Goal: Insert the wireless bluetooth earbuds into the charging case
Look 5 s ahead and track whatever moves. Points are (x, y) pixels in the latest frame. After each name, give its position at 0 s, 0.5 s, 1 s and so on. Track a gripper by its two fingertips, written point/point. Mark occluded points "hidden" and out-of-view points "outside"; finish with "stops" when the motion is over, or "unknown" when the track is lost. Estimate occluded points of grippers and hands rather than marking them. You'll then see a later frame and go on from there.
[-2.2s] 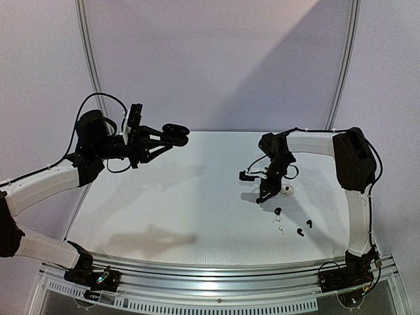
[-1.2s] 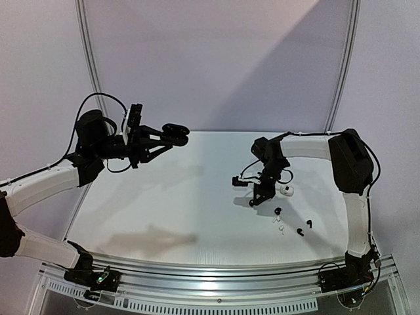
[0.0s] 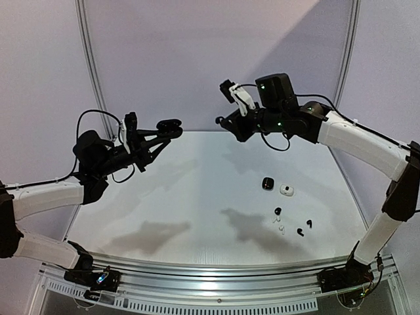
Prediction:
black oval charging case: (169, 129) (163, 139) (159, 141) (157, 142) (158, 145) (160, 147) (161, 147) (161, 148) (161, 149) (160, 147) (157, 144)
black rounded earbud: (219, 120) (177, 115) (167, 126) hidden hidden hidden hidden hidden hidden hidden hidden
robot's left gripper: (167, 133)/(169, 139) (162, 144)/(164, 150) (157, 146)/(159, 154) (157, 147)/(159, 154) (158, 149)/(160, 157) (159, 151)/(161, 158) (160, 151)/(162, 158) (160, 151)/(162, 159) (160, 151)/(162, 159) (160, 151)/(161, 157) (157, 148)/(159, 155)
robot's right gripper: (221, 125)/(223, 123) (180, 118)/(183, 115) (167, 128)/(170, 126) (167, 142)/(169, 139) (169, 144)/(171, 141) (170, 146)/(172, 142) (171, 146)/(173, 142) (171, 147)/(174, 143) (171, 148)/(174, 143) (173, 154)/(176, 148) (173, 160)/(176, 153)

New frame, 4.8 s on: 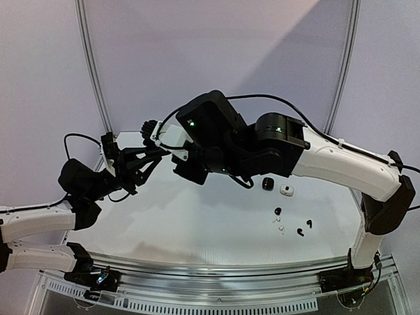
black rounded earbud: (278, 211) (278, 211) (278, 211) (278, 211) (277, 211) (274, 210) (268, 207) (264, 205) stops
robot's right gripper: (173, 156)/(176, 150) (183, 161)/(189, 150) (263, 148)/(276, 148) (285, 200)/(287, 200) (283, 215)/(283, 215) (278, 214)/(278, 214) (264, 210)/(264, 210) (257, 199)/(262, 199) (264, 191)/(271, 192) (266, 199)/(270, 199) (265, 202)/(268, 202)

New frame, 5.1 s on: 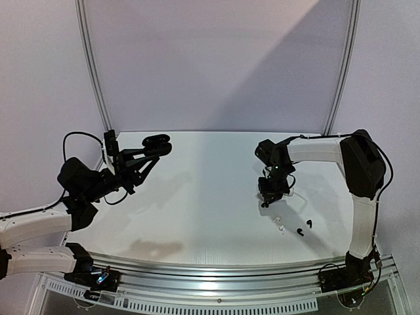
black oval charging case: (157, 146) (157, 146) (157, 146) (157, 146) (156, 146) (156, 146) (156, 146) (158, 147) (163, 141) (166, 130) (164, 128)
black rounded earbud: (264, 205) (264, 206) (266, 209) (267, 212) (267, 214) (266, 214) (264, 207) (252, 172) (214, 120) (173, 100) (157, 113)
robot's left gripper: (155, 150)/(157, 155) (155, 150)/(157, 155) (155, 151)/(157, 157) (155, 151)/(157, 157) (155, 151)/(157, 156) (155, 150)/(157, 156) (154, 150)/(157, 156) (156, 151)/(158, 156) (163, 151)/(166, 156) (165, 135)/(168, 140) (163, 132)/(166, 137)
robot's right gripper: (265, 203)/(268, 203) (265, 204)/(268, 204) (265, 206)/(269, 206) (266, 210)/(270, 210) (266, 213)/(270, 213) (266, 213)/(268, 213) (266, 204)/(266, 204) (258, 179)/(258, 179) (222, 102)/(222, 102) (174, 95)/(174, 95) (157, 108)/(157, 108)

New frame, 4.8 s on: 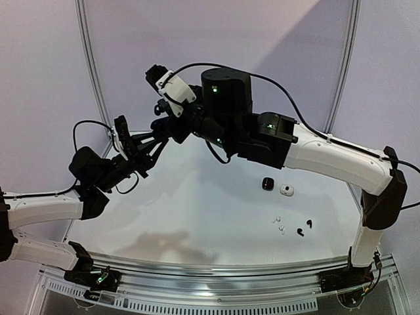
black rounded earbud: (158, 110) (154, 119) (154, 119) hidden hidden hidden hidden hidden hidden hidden hidden
robot's right gripper: (160, 103)/(160, 103) (154, 113)/(154, 113) (155, 113)/(155, 113) (154, 118)/(154, 118) (155, 119)/(155, 119) (155, 121)/(155, 121) (156, 127)/(157, 127) (153, 130)/(157, 126) (154, 134)/(160, 127) (155, 134)/(162, 126) (154, 137)/(164, 126)

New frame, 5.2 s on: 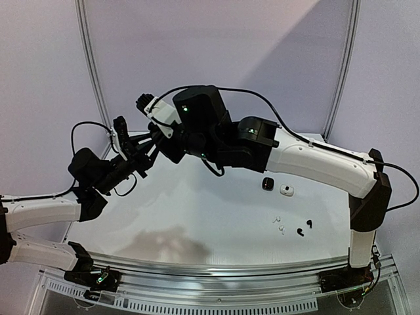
black oval charging case: (162, 128) (161, 128) (166, 135) (167, 138) (169, 149) (169, 159) (163, 166) (164, 177) (166, 188) stops
black square charging case: (268, 184) (268, 184) (268, 184) (268, 184) (268, 184) (268, 184) (268, 184) (268, 184) (268, 184) (268, 184) (257, 192)
robot's left gripper: (160, 134)/(164, 138) (160, 133)/(163, 137) (164, 138)/(167, 144) (165, 140)/(168, 145) (166, 151)/(169, 158) (165, 157)/(168, 164) (159, 169)/(162, 170) (162, 179)/(164, 176) (164, 192)/(167, 189) (158, 191)/(168, 184) (148, 194)/(165, 186)
robot's right gripper: (154, 136)/(164, 124) (158, 112)/(165, 105) (157, 122)/(157, 122) (158, 130)/(158, 130) (158, 125)/(158, 125) (186, 70)/(188, 69) (259, 142)/(273, 143) (268, 162)/(284, 164) (257, 173)/(275, 174) (260, 177)/(278, 178) (260, 182)/(275, 183)

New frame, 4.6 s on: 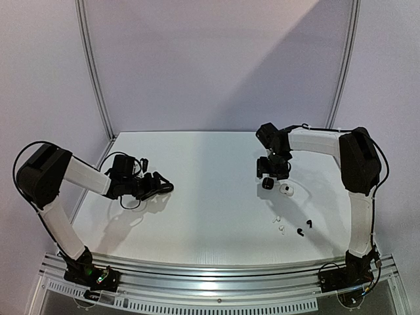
black square charging case: (268, 184) (255, 193) (243, 203) (232, 211) (225, 215) (225, 215) (222, 218) (218, 221) (217, 221) (216, 221) (214, 215)
robot's left gripper: (156, 191)/(168, 183) (148, 194)/(165, 186) (143, 188)/(160, 182) (139, 185)/(155, 181) (137, 182)/(153, 179) (138, 181)/(154, 179) (139, 180)/(154, 179) (139, 180)/(154, 179) (141, 179)/(156, 180) stops
robot's right gripper: (261, 177)/(278, 178) (260, 182)/(275, 183) (257, 186)/(268, 189) (222, 211)/(237, 214) (224, 195)/(240, 195) (237, 203)/(237, 203) (228, 214)/(228, 214) (226, 225)/(227, 225) (219, 218)/(228, 200) (217, 228)/(214, 207) (219, 231)/(216, 218)

